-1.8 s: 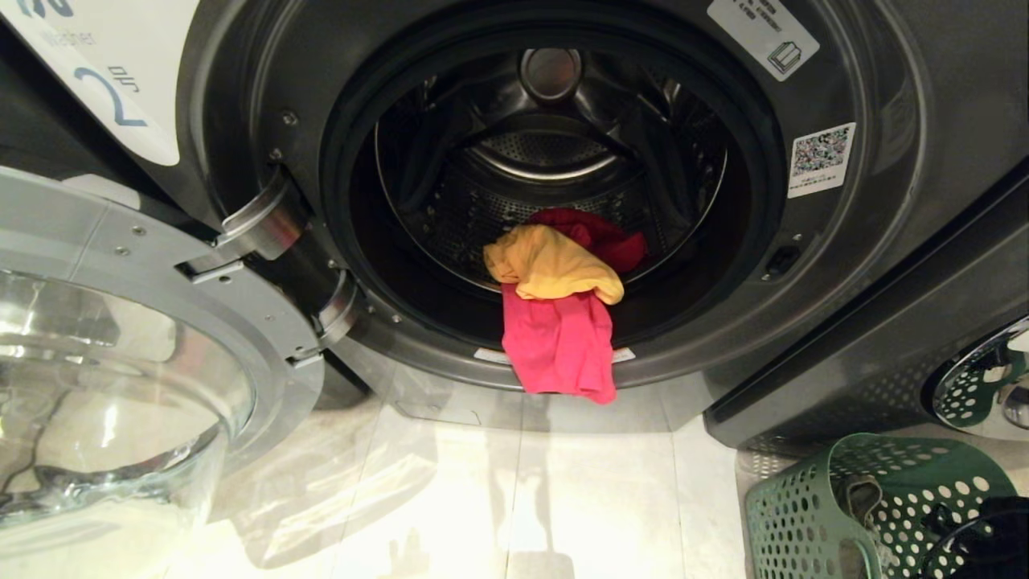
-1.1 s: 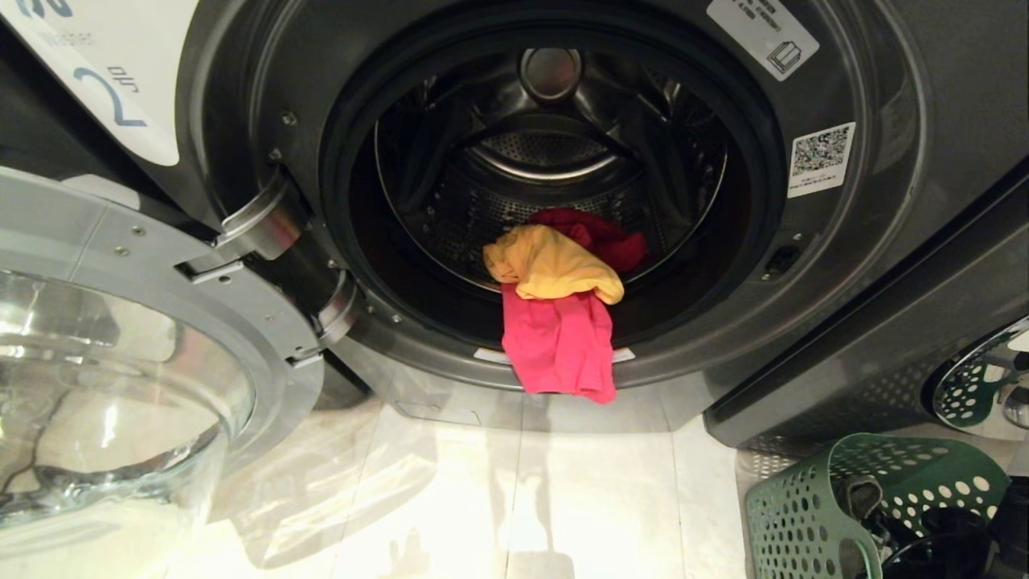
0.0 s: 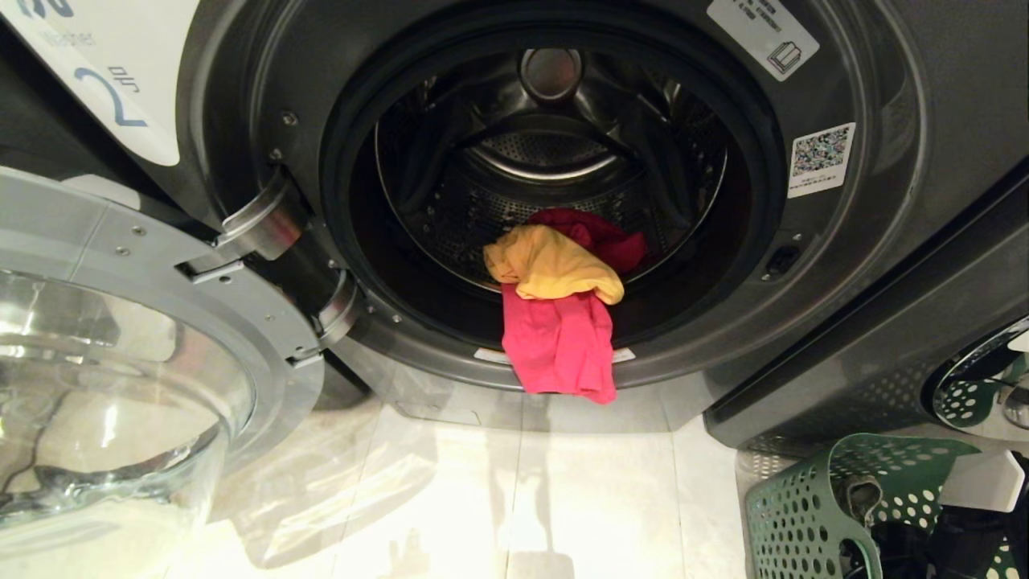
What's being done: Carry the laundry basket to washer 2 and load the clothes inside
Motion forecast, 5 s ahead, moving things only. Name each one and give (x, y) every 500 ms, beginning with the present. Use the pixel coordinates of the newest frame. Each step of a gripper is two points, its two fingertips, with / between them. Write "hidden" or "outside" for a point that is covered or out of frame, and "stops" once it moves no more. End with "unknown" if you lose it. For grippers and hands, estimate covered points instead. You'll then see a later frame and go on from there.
light denim shorts: (897, 542) (899, 543) (902, 544) (914, 542) (934, 526) (889, 503) (804, 482) (721, 431) (675, 402) (591, 334) (547, 289)
robot's right gripper: outside outside outside (939, 568)/(944, 569) outside outside (896, 430)/(901, 424) (811, 366)/(816, 362) (739, 327)/(744, 323) (628, 258)/(634, 255) (588, 228)/(593, 227)

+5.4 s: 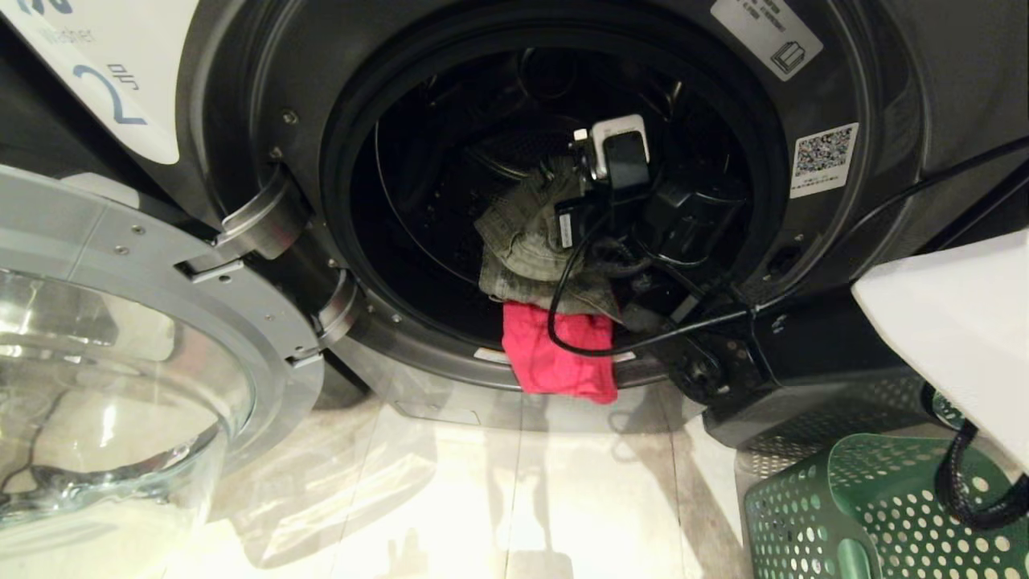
light denim shorts: (547, 244) (554, 202) (560, 217) (566, 235) stops
robot's right gripper: (591, 170)/(595, 169) (595, 143)/(599, 142) (593, 212)/(597, 211) (575, 227)/(607, 218) (555, 265)/(618, 245) (543, 326)/(619, 300) (553, 388)/(630, 375) (548, 371)/(620, 366) (555, 371)/(624, 369) (566, 371)/(600, 370) (578, 349)/(583, 348)

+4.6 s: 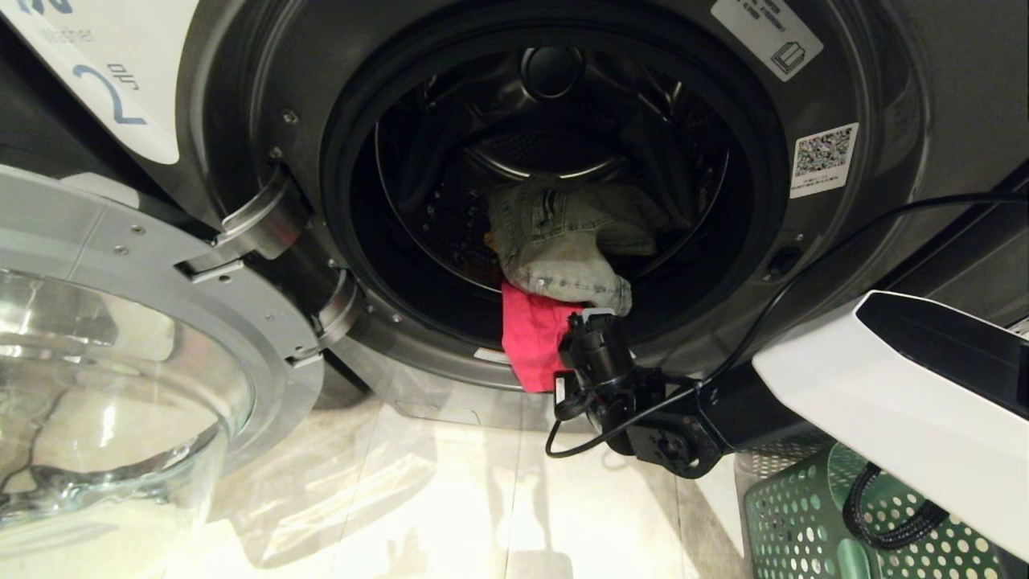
light denim shorts: (571, 236) (571, 235) (565, 220) (562, 208) (558, 194) (552, 179) (546, 166) stops
bright pink garment: (558, 338) (553, 332) (547, 314) (547, 298) (554, 276) (564, 247) (571, 223) (559, 232) (554, 255) (552, 264) (550, 266)
yellow garment: (545, 256) (545, 256) (545, 254) (545, 249) (545, 238) (544, 223) (544, 211) stops
robot's right gripper: (570, 370)/(595, 369) (578, 341)/(583, 341) (563, 250)/(568, 250) (550, 222)/(555, 221) (578, 181)/(583, 180) (599, 136)/(605, 135) (591, 113)/(597, 113) (569, 135)/(575, 135) (555, 222)/(560, 221) (564, 247)/(569, 246) (546, 249)/(551, 248)

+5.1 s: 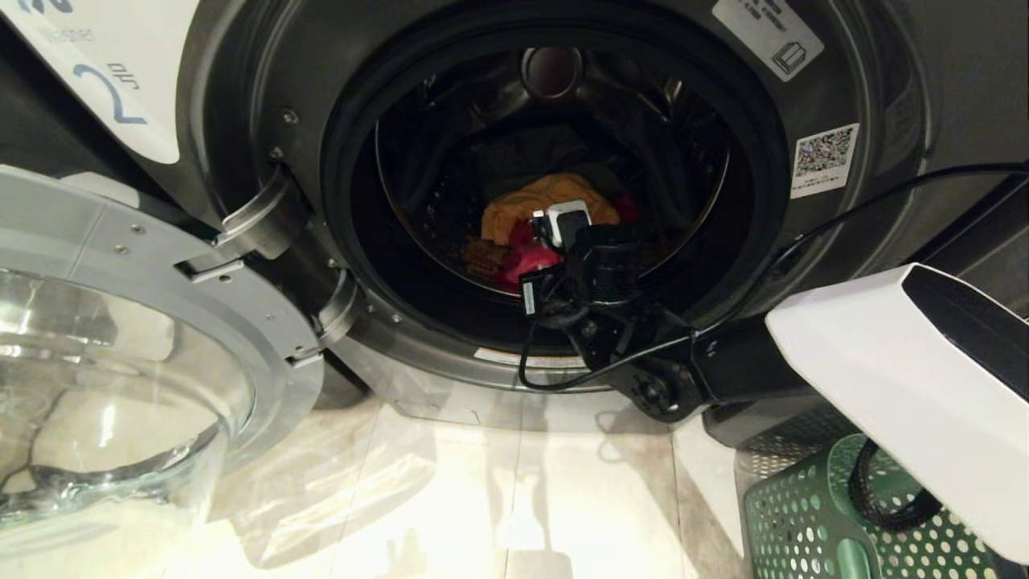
bright pink garment: (550, 267) (550, 268) (550, 270) (551, 283) (553, 296) (553, 294) (552, 290) (552, 287) (551, 283) (549, 278) (549, 273)
robot's right gripper: (546, 255)/(552, 254) (562, 275)/(568, 274) (546, 278)/(588, 272) (548, 276)/(613, 268) (540, 293)/(615, 283) (532, 330)/(608, 318) (553, 342)/(587, 336) (565, 304)/(567, 304) (559, 292)/(562, 292) (569, 250)/(571, 250) (589, 204)/(591, 204)

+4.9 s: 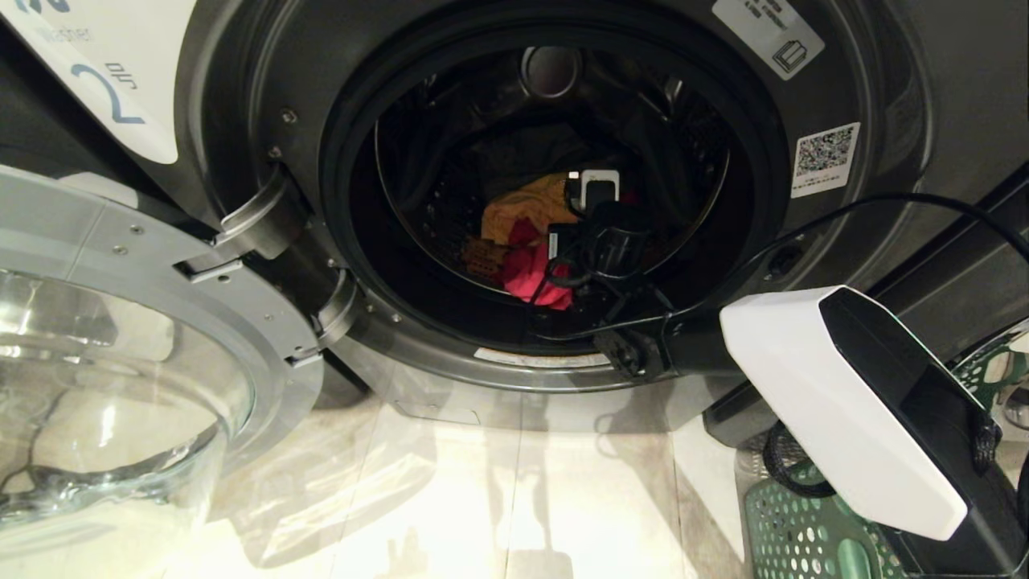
robot's right gripper: (587, 207)/(589, 207) (578, 252)/(581, 252) (644, 410)/(648, 409) (871, 567)/(874, 565) outside outside outside stops

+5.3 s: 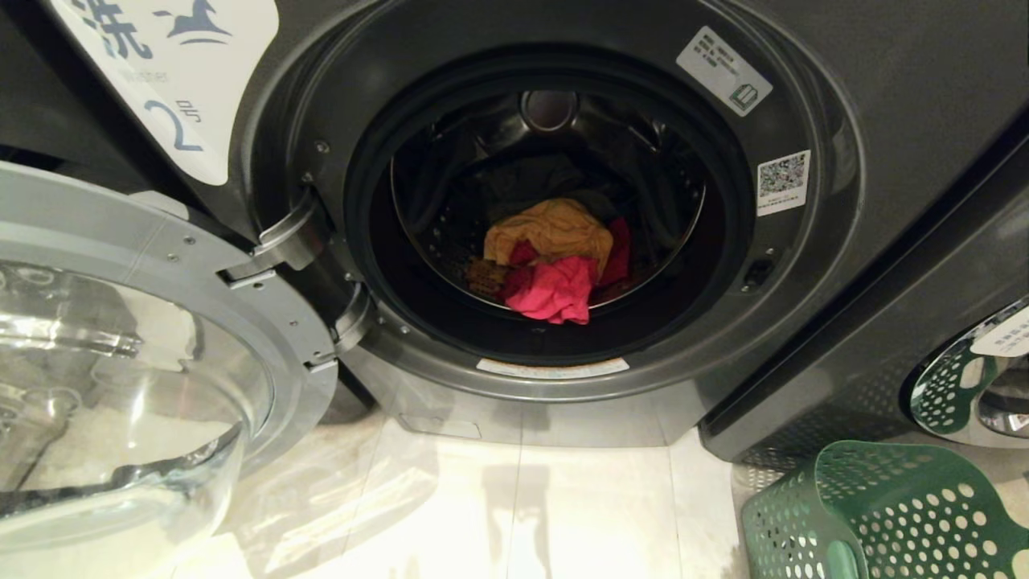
light denim shorts: (543, 191) (542, 226) (539, 260) (539, 278) (540, 271) (542, 255) stops
bright pink garment: (550, 289) (548, 313) (546, 335) (545, 348) (547, 337) (547, 311) stops
yellow garment: (548, 235) (546, 266) (545, 294) (545, 310) (545, 301) (545, 282) stops
robot's left gripper: outside outside outside outside outside outside outside outside outside outside (42, 137)/(45, 136)

